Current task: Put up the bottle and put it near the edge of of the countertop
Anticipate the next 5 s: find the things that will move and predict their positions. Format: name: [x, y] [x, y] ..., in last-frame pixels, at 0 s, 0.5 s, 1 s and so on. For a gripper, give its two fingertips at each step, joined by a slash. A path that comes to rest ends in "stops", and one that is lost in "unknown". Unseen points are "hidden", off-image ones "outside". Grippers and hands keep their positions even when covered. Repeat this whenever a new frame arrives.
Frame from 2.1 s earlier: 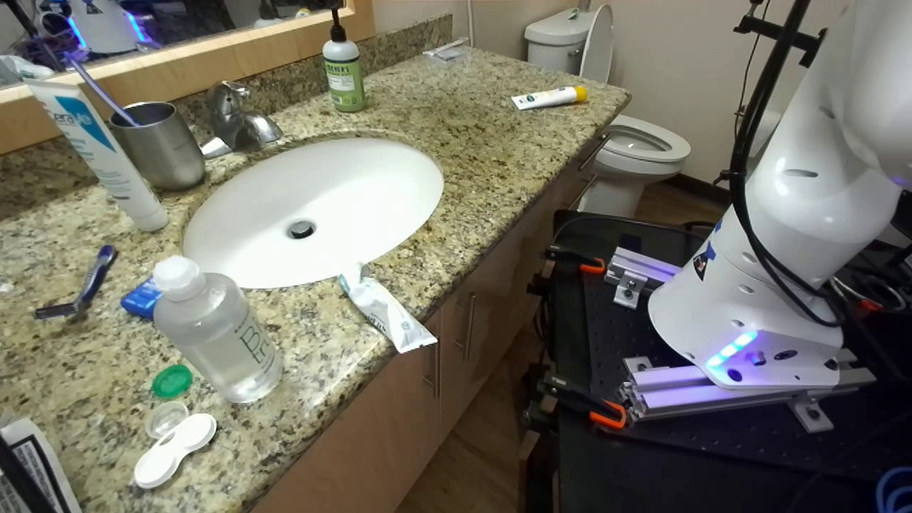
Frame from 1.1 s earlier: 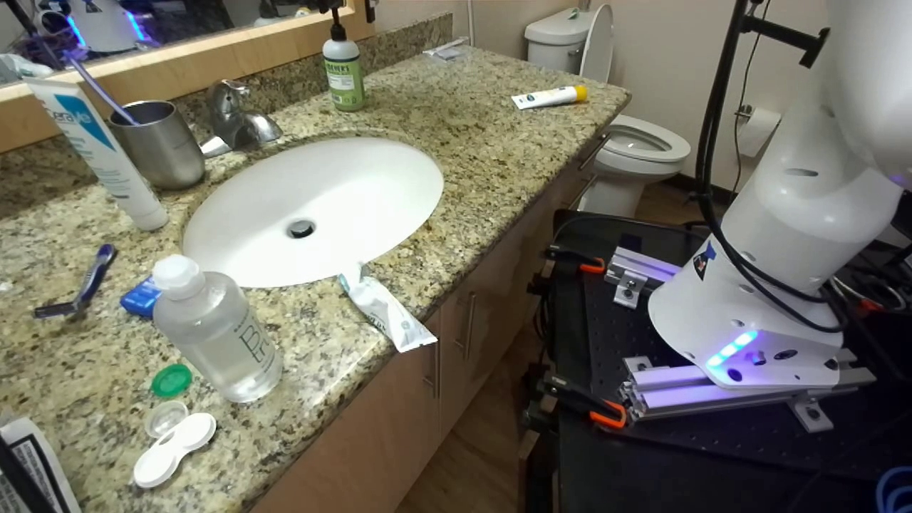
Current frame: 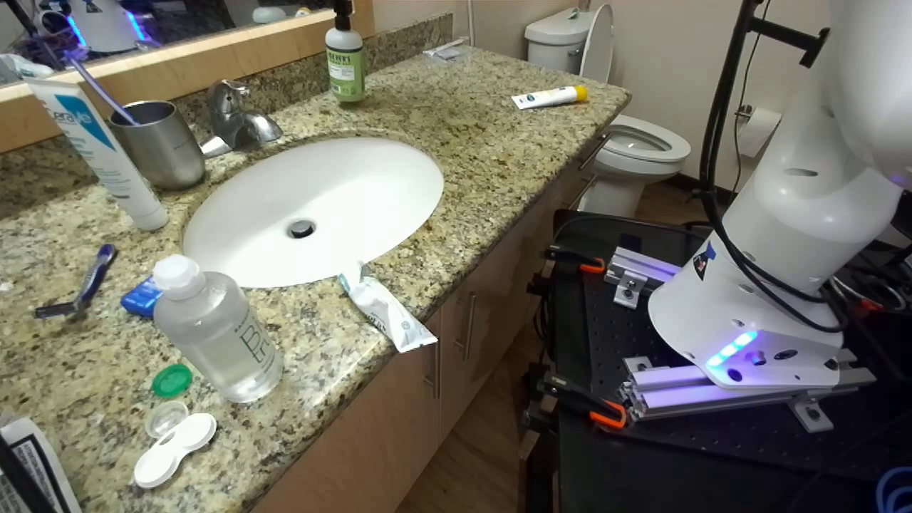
green pump soap bottle: [345, 58] [380, 5] [460, 9] [480, 20] [518, 69] [514, 90] [509, 91] [518, 94] stops
black robot gripper: [336, 11]/[349, 14] outside outside outside [516, 20]/[528, 22] [519, 43]/[532, 46] [521, 45]/[534, 49] [527, 47]/[541, 50] [526, 45]/[545, 48] [519, 43]/[557, 48] [514, 41]/[566, 47]

